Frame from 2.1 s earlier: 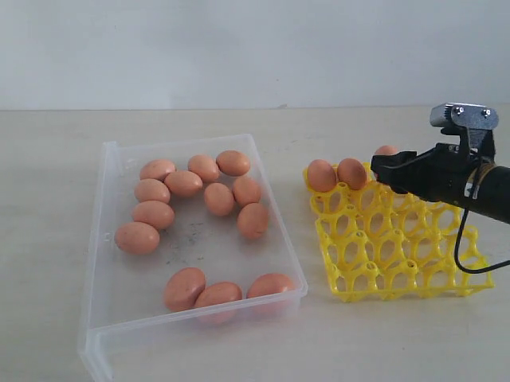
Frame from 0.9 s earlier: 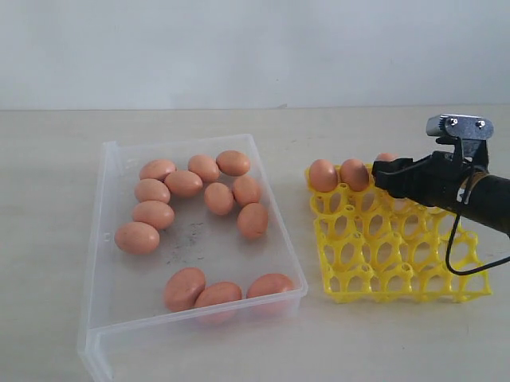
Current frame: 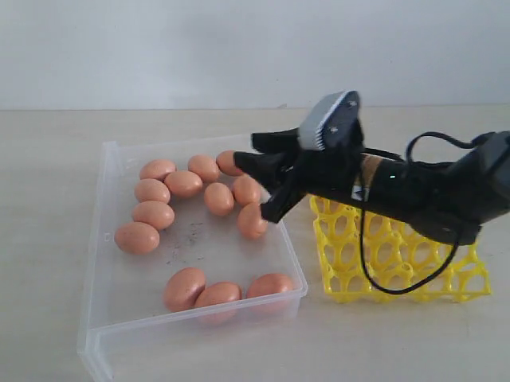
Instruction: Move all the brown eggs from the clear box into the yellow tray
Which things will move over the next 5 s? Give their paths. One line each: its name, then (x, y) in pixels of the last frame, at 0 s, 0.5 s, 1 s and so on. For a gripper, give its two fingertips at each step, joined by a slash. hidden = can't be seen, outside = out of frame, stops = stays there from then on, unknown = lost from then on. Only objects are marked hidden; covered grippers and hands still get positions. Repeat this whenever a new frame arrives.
brown egg: (253, 220) (253, 220) (253, 220) (249, 220) (243, 220) (240, 221) (240, 222) (243, 218) (248, 211) (251, 206) (254, 201)
brown egg: (218, 302) (218, 302) (218, 302) (214, 301) (209, 300) (207, 300) (207, 300) (211, 299) (222, 295) (239, 289) (255, 283)
brown egg: (184, 289) (184, 289) (184, 289) (180, 288) (174, 288) (173, 288) (174, 288) (177, 288) (188, 285) (203, 281) (219, 276)
brown egg: (272, 293) (272, 293) (272, 293) (266, 290) (258, 286) (258, 287) (261, 288) (264, 287) (273, 282) (286, 274) (299, 267)
brown egg: (219, 199) (219, 199) (219, 199) (213, 199) (204, 200) (207, 202) (210, 202) (206, 199) (208, 196) (215, 193) (222, 190)
brown egg: (247, 192) hidden (247, 192) (242, 191) (235, 190) (235, 193) (237, 196) hidden hidden hidden hidden
clear plastic box: (190, 247) (190, 247) (190, 247) (186, 247) (180, 247) (178, 247) (178, 247) (180, 246) (189, 244) (201, 241) (213, 238)
robot's right gripper: (237, 160)/(252, 143) (238, 179)/(238, 179) (227, 179)/(253, 167) (230, 201)/(265, 202) (224, 180)/(257, 179) (204, 193)/(240, 193) (212, 212)/(249, 212) (216, 235)/(251, 235) (227, 210)/(260, 215) (233, 191)/(265, 198) (241, 193)/(272, 188)

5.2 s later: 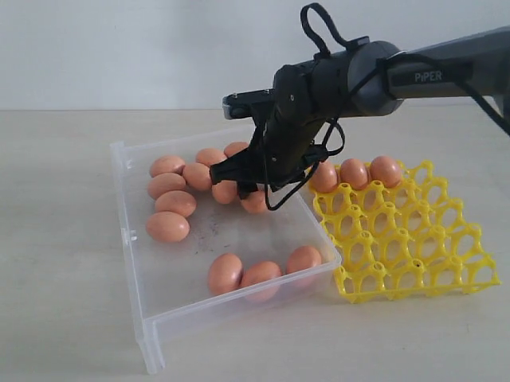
brown egg: (386, 171) (386, 171) (385, 170) (384, 169) hidden hidden (383, 169) (381, 168) (379, 167) (377, 169) (375, 173)
brown egg: (255, 199) (257, 198) (260, 198) hidden hidden (372, 130) (415, 145) (414, 148) (412, 152) (410, 156) (406, 160)
brown egg: (261, 281) (262, 280) (267, 278) (266, 259) (265, 245) (266, 238) (267, 233) stops
brown egg: (225, 275) (226, 274) (232, 272) (231, 254) (222, 244) (218, 247) (227, 250) (238, 251) (249, 252) stops
brown egg: (304, 265) (305, 264) (311, 262) (303, 243) (295, 230) (295, 226) stops
brown egg: (225, 189) (225, 190) (226, 188) (213, 177) (222, 176) (249, 182) (266, 184) stops
brown egg: hidden hidden hidden (237, 159) (238, 159) (240, 158) (242, 159) (246, 161) (250, 163) stops
clear plastic box: (217, 237) (218, 237) (223, 235) (221, 227) (218, 222) stops
robot's right gripper: (242, 194)/(272, 186) (241, 196)/(271, 189) (244, 200)/(269, 193) (222, 177)/(246, 168) (225, 115)/(253, 111) (399, 120)/(429, 125) (404, 140)/(431, 140) (405, 154)/(432, 154) (398, 152)/(424, 152) (391, 164)/(417, 162) (385, 166)/(409, 164)

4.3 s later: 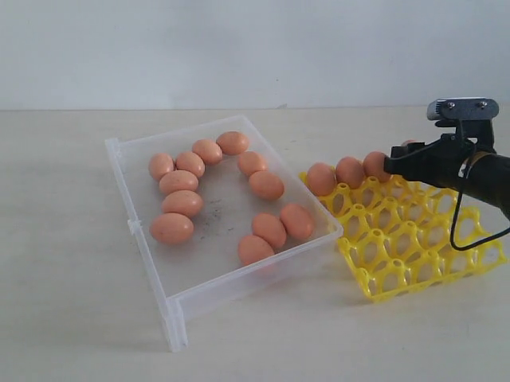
brown egg: (378, 167) (376, 171) (374, 175) (373, 178) (374, 179) (374, 179) (374, 179) (374, 179) hidden (374, 179) (374, 179)
brown egg: (411, 154) (407, 159) (403, 163) (400, 166) (403, 167) (402, 169) (402, 169) (402, 169) hidden (402, 169) (402, 169)
yellow egg tray: (402, 228) (403, 234) (404, 240) (405, 245) stops
robot's right gripper: (395, 156)/(420, 155) (385, 165)/(409, 163) (381, 167)/(410, 165) (383, 166)/(413, 164) (387, 157)/(417, 155) (389, 134)/(420, 132) (383, 119)/(385, 119) (236, 118)/(236, 117) (111, 222)/(111, 221) (177, 174)/(177, 174) (90, 262)/(90, 262)

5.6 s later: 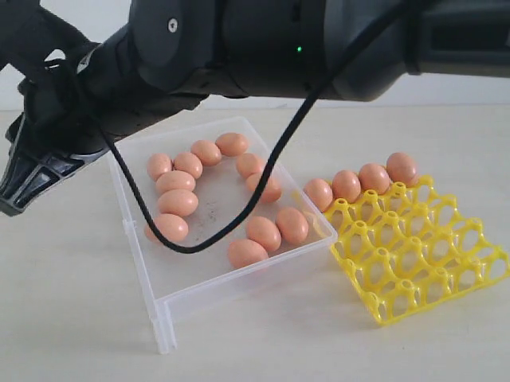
brown egg: (263, 234) (263, 234) (263, 234) (263, 231) (261, 231) (261, 232) (262, 232) (263, 232) (270, 234) (260, 197) (242, 146)
brown egg: (247, 255) (247, 255) (247, 255) (248, 255) (248, 255) (248, 255) (248, 255) (249, 255) (249, 255) (242, 239) (234, 216)
brown egg: (292, 225) (292, 225) (292, 225) (293, 227) (293, 228) (293, 228) (293, 228) (293, 228) (300, 237) stops
robot's right gripper: (18, 159)/(35, 139) (60, 129)/(65, 126) (254, 238)/(276, 211) (246, 221)/(262, 204) (236, 227)/(260, 216) (225, 214)/(257, 204) (197, 187)/(230, 181) (226, 213)/(259, 204) (249, 235)/(280, 222) (234, 204)/(257, 194) (192, 163)/(215, 149)

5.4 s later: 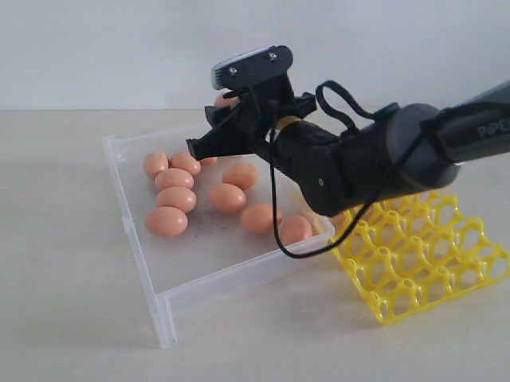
brown egg: (228, 106) (322, 150) (348, 180) (336, 199) (328, 206) (332, 207) (332, 206) (332, 208) (333, 210) (334, 212) (335, 214)
brown egg: (227, 197) (219, 210) (222, 207) (227, 199) (224, 202) (221, 203) stops
brown egg: (296, 233) (297, 233) (299, 233) (298, 234) (292, 240) (288, 243) stops
brown egg: (261, 218) (275, 203) (273, 202) (274, 204) (269, 208) (267, 211) stops
brown egg: (240, 176) (250, 185) (252, 185) (254, 186) (251, 189) (249, 192) stops
robot's right gripper: (209, 114)/(237, 103) (301, 154)/(331, 147) (329, 186)/(350, 176) (324, 206)/(342, 192) (312, 211)/(328, 198) (318, 215)/(333, 200) (318, 212)/(334, 196) (318, 214)/(333, 198) (318, 210)/(336, 193) (326, 202)/(346, 184) (280, 164)/(297, 141)

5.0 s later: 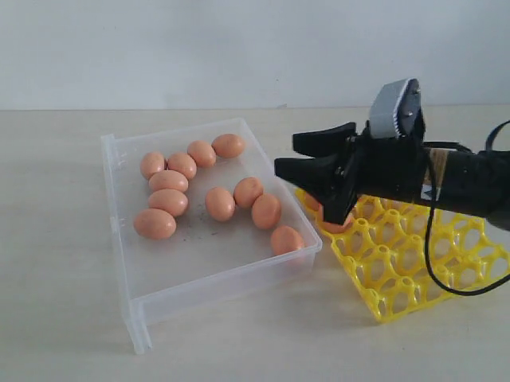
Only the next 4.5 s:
brown egg: (220, 204) (220, 204) (220, 204) (220, 204) (220, 204) (226, 202) (228, 202) (224, 203) (218, 195) (210, 181)
brown egg: (266, 212) (266, 212) (266, 212) (266, 212) (266, 212) (269, 216) (268, 221) (262, 225) stops
brown egg: (249, 193) hidden hidden (249, 193) (249, 193) (255, 195) (259, 198) stops
robot's right gripper: (280, 164)/(297, 141) (204, 177)/(205, 175) (225, 209)/(225, 209) (202, 189)/(202, 189) (195, 192)/(229, 185) (204, 192)/(234, 183) (211, 201)/(240, 190) (200, 201)/(232, 196) (204, 206)/(231, 202) (181, 171)/(204, 162)

